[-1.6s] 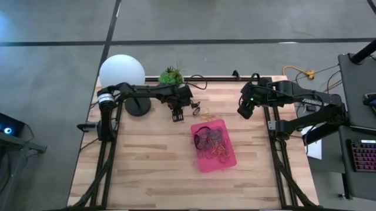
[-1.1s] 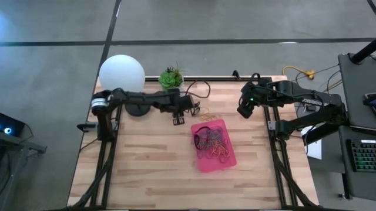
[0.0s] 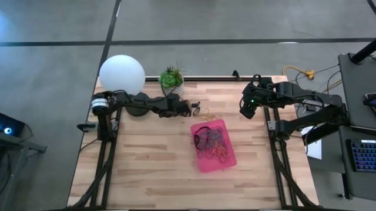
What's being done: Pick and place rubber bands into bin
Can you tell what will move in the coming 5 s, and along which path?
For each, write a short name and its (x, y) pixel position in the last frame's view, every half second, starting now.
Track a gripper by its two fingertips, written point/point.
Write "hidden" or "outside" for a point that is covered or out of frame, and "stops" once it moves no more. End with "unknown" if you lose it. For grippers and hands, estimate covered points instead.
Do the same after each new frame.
robot's left gripper: (176, 108)/(180, 109) (174, 110)/(177, 111) (173, 115)/(176, 115) (172, 136)/(175, 137) (180, 130)/(180, 133) (175, 131)/(174, 134) (173, 132)/(173, 136) (173, 136)/(173, 136) (200, 128)/(200, 128) (208, 126)/(207, 129) (194, 102)/(194, 107)

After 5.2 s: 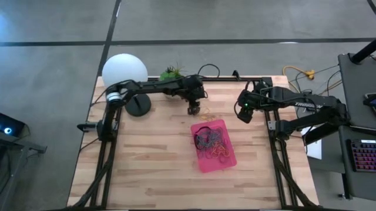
thick black band: hidden hidden hidden (195, 105) (195, 105) (195, 105) (195, 105) (197, 105) hidden (205, 136) (205, 137)
robot's left gripper: (198, 100)/(198, 105) (199, 96)/(201, 100) (199, 108)/(201, 113) (186, 110)/(190, 115) (161, 120)/(166, 123) (145, 124)/(150, 128) (141, 120)/(146, 124) (139, 118)/(143, 122) (139, 117)/(144, 120) stops
robot's right gripper: (243, 106)/(247, 99) (243, 106)/(248, 99) (249, 108)/(254, 101) (222, 102)/(228, 99) (203, 105)/(208, 102) (195, 100)/(201, 102) (193, 102)/(200, 105) (199, 106)/(200, 107) (203, 103)/(203, 103) (212, 123)/(217, 120) (203, 111)/(201, 102)

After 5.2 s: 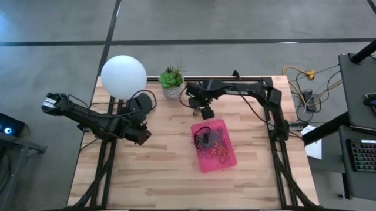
pink plastic bin: (213, 145) (213, 145) (213, 145) (212, 144) (211, 144) (211, 144) (211, 144) (212, 147) (214, 154) stops
robot's right gripper: (203, 110)/(201, 102) (197, 112)/(196, 104) (201, 116)/(200, 109) (199, 110)/(199, 110) (204, 120)/(204, 120) (209, 139)/(209, 132) (202, 142)/(201, 136) (217, 160)/(217, 155) (219, 177)/(219, 175) (205, 129)/(206, 125) (206, 117)/(210, 110)

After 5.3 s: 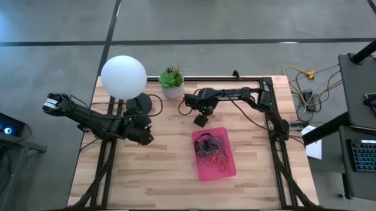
yellow rubber bands: (205, 117) (205, 117) hidden hidden hidden (197, 157) stops
robot's left gripper: (148, 120)/(151, 125) (148, 120)/(152, 125) (149, 120)/(152, 125) (149, 120)/(153, 125) (149, 120)/(153, 125) (157, 118)/(160, 124) (149, 114)/(151, 118) (157, 123)/(156, 129) (147, 127)/(145, 134) (150, 133)/(148, 138) (154, 137)/(152, 142)
robot's right gripper: (205, 120)/(209, 113) (201, 124)/(204, 117) (197, 125)/(197, 124) (180, 114)/(180, 114) (206, 144)/(207, 143) (210, 141)/(211, 133) (238, 116)/(241, 110) (244, 120)/(244, 114) (254, 116)/(254, 110) (249, 120)/(249, 115) (239, 119)/(240, 115)

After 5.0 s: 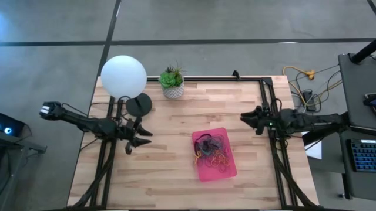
robot's right gripper: (239, 119)/(240, 115) (236, 131)/(235, 125) stops

